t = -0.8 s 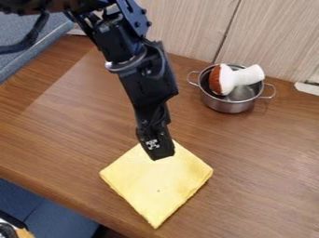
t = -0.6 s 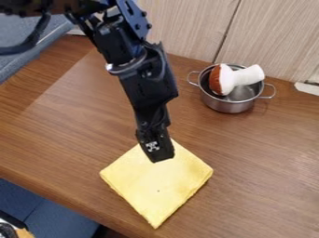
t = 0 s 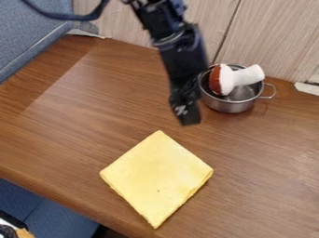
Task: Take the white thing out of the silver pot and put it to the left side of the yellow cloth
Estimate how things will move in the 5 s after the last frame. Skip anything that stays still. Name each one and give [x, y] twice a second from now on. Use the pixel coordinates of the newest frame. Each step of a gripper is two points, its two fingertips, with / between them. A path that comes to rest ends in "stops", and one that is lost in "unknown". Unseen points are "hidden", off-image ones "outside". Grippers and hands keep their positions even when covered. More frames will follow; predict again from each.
white and brown plush mushroom: [233, 78] [233, 78] [233, 78] [233, 78] [232, 79] [232, 66] [218, 55] [162, 65] [100, 97] [77, 130] [75, 143]
black robot gripper: [190, 123]/[185, 103] [227, 85]/[222, 68] [239, 83]/[235, 67] [244, 88]/[241, 71] [243, 86]/[242, 77] [244, 74]/[243, 65] [231, 64]/[229, 54] [176, 75]/[174, 65] [115, 108]/[113, 97] [93, 140]/[92, 129] [92, 155]/[91, 141]

